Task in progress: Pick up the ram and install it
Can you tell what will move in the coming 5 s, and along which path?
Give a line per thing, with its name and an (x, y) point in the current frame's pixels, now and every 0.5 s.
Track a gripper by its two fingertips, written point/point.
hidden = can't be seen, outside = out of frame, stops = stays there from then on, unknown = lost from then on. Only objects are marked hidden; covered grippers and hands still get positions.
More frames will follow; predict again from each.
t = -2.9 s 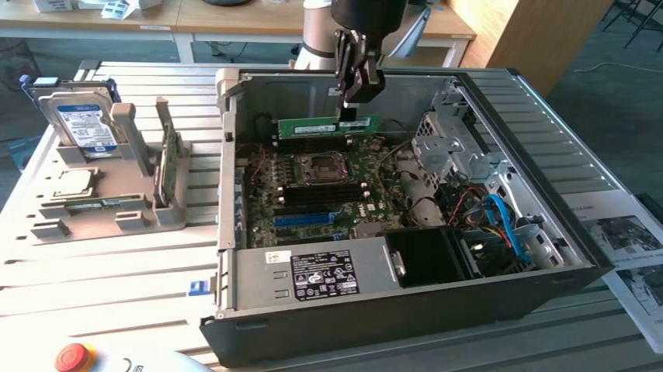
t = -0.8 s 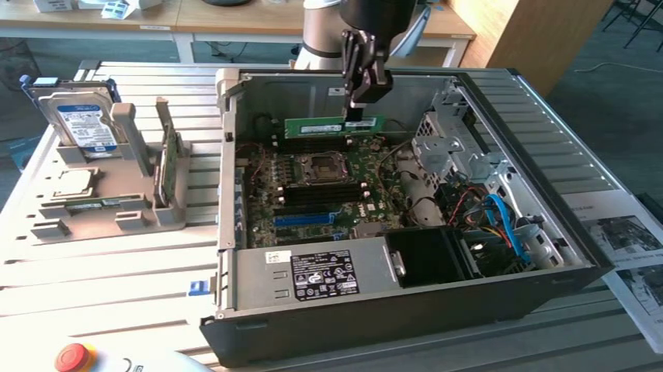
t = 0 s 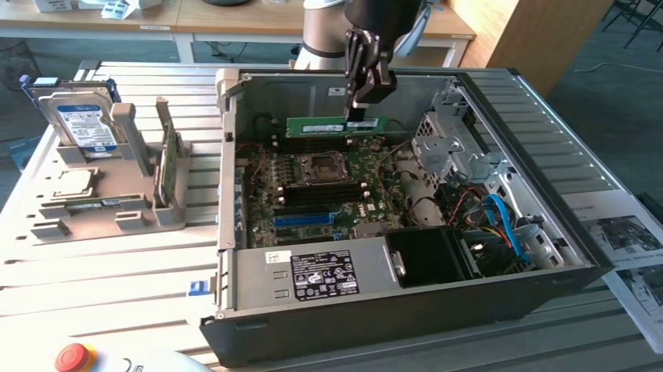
green RAM stick: (336, 127) (336, 127) (337, 128) (336, 131) (335, 136) (335, 142) (334, 146) (333, 150) (333, 154) (332, 157) (332, 160)
gripper: (353, 117)/(353, 118) (354, 117)/(354, 118) (354, 118)/(354, 119) (353, 122)/(353, 123) (352, 127)/(352, 128) (351, 132)/(351, 133) (350, 137)/(350, 138) (349, 142)/(349, 143) (348, 146)/(348, 147) (347, 151)/(347, 152) (346, 155)/(346, 156)

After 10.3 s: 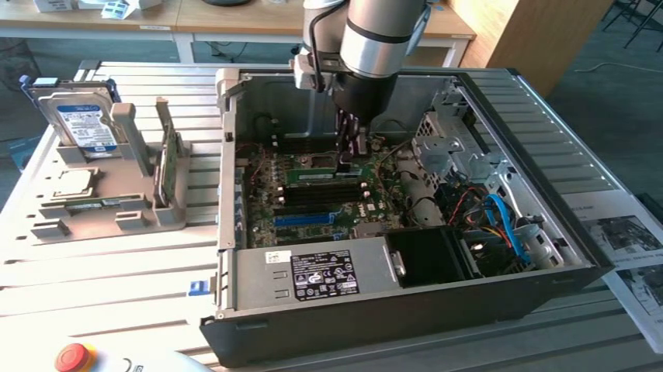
gripper: (342, 168)/(342, 169) (341, 168)/(342, 169) (341, 172)/(341, 173) (340, 175)/(340, 176) (340, 178)/(340, 179) stops

